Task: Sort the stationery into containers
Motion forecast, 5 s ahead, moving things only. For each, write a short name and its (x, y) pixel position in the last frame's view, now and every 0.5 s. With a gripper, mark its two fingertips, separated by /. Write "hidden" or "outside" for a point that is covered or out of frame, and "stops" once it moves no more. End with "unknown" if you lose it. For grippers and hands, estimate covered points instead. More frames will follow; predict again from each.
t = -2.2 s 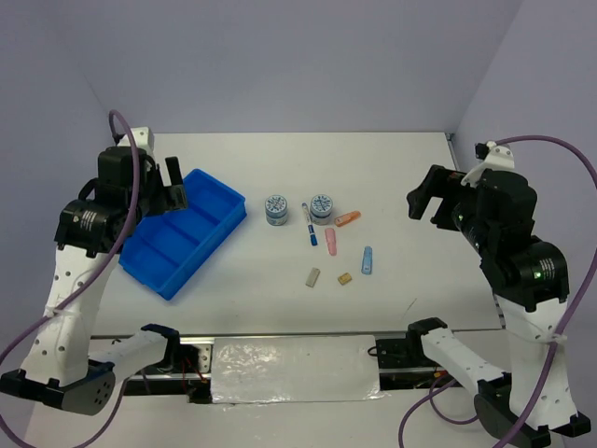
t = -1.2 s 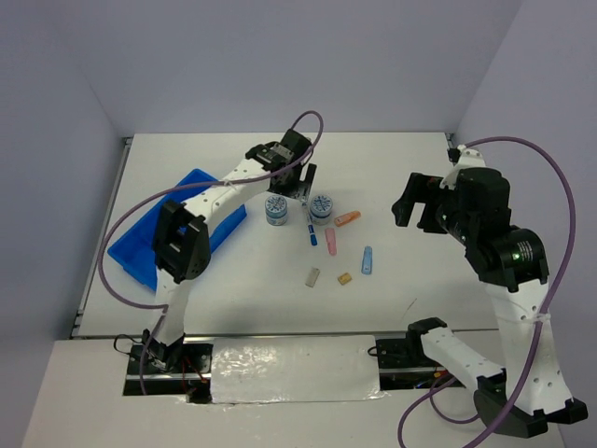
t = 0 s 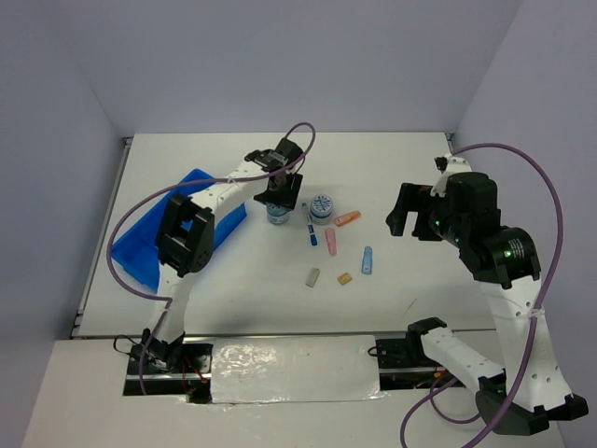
round blue-and-white jar: (278, 209) (231, 160) (194, 172) (197, 188) stops
round blue-and-white jar: (321, 209) (321, 209) (321, 209) (321, 209) (321, 209) (321, 209) (317, 199) (251, 186) (211, 189) (218, 198) (216, 203)
robot's left gripper: (267, 203)/(288, 208) (186, 143)/(212, 138) (178, 168)/(201, 163) (183, 185)/(207, 179) (181, 183)/(210, 176) (174, 209)/(207, 202) (172, 216)/(205, 210) (158, 211)/(191, 198) (147, 198)/(180, 182) (141, 203)/(176, 189) (249, 190)/(280, 184)
robot's right gripper: (389, 218)/(426, 221) (385, 220)/(421, 221) (383, 221)/(419, 222) (376, 227)/(411, 228) (333, 223)/(364, 221) (311, 209)/(340, 204) (315, 208)/(337, 204) (240, 186)/(260, 180) (205, 185)/(225, 179) (205, 192)/(231, 184) (359, 168)/(392, 182)

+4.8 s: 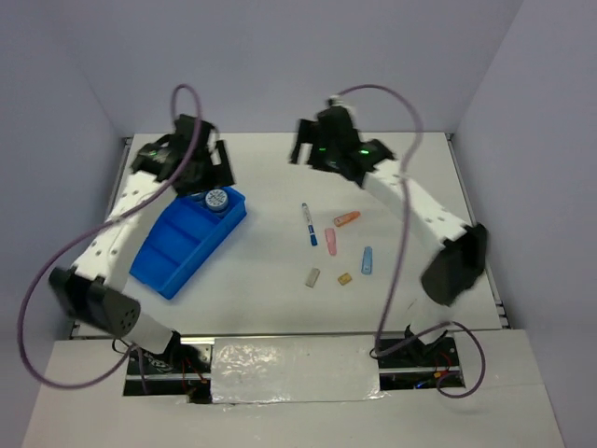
white marker with blue cap: (309, 224) (309, 224) (304, 219) (294, 210) (222, 209) (191, 209) (192, 220) stops
robot's left gripper: (196, 191)/(229, 183) (296, 205)/(324, 200) (294, 221)/(312, 218) (305, 216)/(305, 216) (175, 191)/(175, 191) (169, 206)/(181, 188) (178, 193)/(199, 174) (205, 200)/(235, 194) (185, 218)/(216, 210) (137, 210)/(170, 190) (116, 217)/(150, 195)
robot's right gripper: (290, 157)/(322, 163) (389, 219)/(425, 228) (388, 242)/(425, 247) (378, 237)/(415, 238) (354, 237)/(387, 237) (347, 242)/(378, 243) (348, 261)/(373, 262) (336, 281)/(357, 276) (324, 276)/(335, 273) (197, 212)/(207, 209) (169, 232)/(178, 229)

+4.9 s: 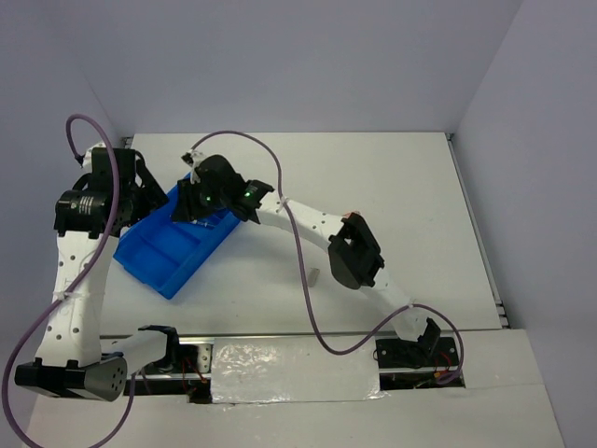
grey eraser: (312, 277) (312, 277) (312, 277) (312, 277) (310, 277) hidden (160, 224) (162, 232) (163, 240) stops
blue mini highlighter: hidden (367, 260) (367, 260) (367, 260) (367, 260) (367, 260) (367, 260) (367, 260) (365, 260) (351, 260) (297, 242)
robot's left gripper: (124, 220)/(157, 199) (110, 212)/(143, 188) (169, 213)/(203, 203) (289, 260)/(318, 269) (295, 273)/(318, 279) (277, 260)/(281, 261) (160, 215)/(163, 213) (147, 244)/(170, 227) (167, 214)/(195, 200) (181, 208)/(211, 195) (255, 225)/(277, 209)
robot's right gripper: (172, 219)/(181, 216) (165, 251)/(184, 242) (243, 210)/(267, 206) (371, 212)/(402, 221) (373, 229)/(405, 236) (367, 227)/(399, 232) (356, 224)/(387, 227) (354, 222)/(386, 225) (355, 255)/(377, 258) (358, 261)/(366, 262) (284, 243)/(292, 240)

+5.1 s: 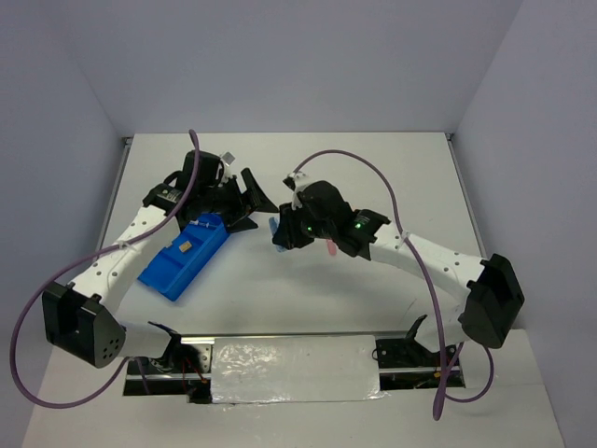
blue mini highlighter: (277, 235) (262, 232) (149, 256) (148, 272) (142, 277) stops
pink mini highlighter: (330, 242) (330, 242) (330, 242) (330, 242) (330, 242) (319, 242) (270, 238) (259, 235) (207, 235) (143, 276) (151, 266)
robot's left gripper: (258, 225)/(278, 210) (263, 223)/(267, 220) (142, 248)/(145, 245) (133, 266)/(140, 257) (129, 260)/(149, 235) (170, 228)/(195, 209) (247, 231)/(266, 218) (262, 222)/(266, 219) (193, 224)/(197, 220) (132, 270)/(136, 265) (127, 274)/(148, 251)
robot's right gripper: (274, 239)/(282, 236) (257, 234)/(267, 230) (285, 231)/(313, 225) (299, 240)/(327, 234) (312, 241)/(339, 236) (317, 246)/(324, 244) (266, 239)/(271, 235) (259, 234)/(263, 231) (267, 225)/(287, 218) (297, 229)/(319, 222) (313, 216)/(343, 218)

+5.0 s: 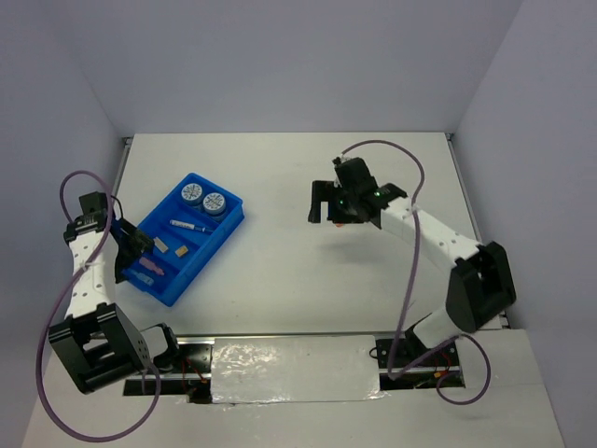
orange mini highlighter: (347, 218) (347, 218) (339, 225) (303, 236) (239, 237) (214, 232) (154, 258) (149, 267) (150, 273) stops
robot's left gripper: (127, 276)/(148, 253) (134, 237)/(163, 217) (154, 248)/(183, 232) (194, 232)/(217, 216) (222, 219)/(237, 202) (225, 214)/(227, 212) (146, 256)/(149, 253) (131, 274)/(152, 253) (153, 207)/(187, 195) (85, 255)/(124, 236) (77, 278)/(119, 258)
robot's right gripper: (311, 219)/(340, 219) (334, 211)/(360, 223) (340, 222)/(348, 226) (296, 243)/(304, 242) (241, 249)/(245, 244) (223, 235)/(229, 230) (265, 249)/(292, 239) (277, 257)/(303, 245) (322, 194)/(359, 190) (458, 229)/(495, 232) (454, 242)/(494, 243)

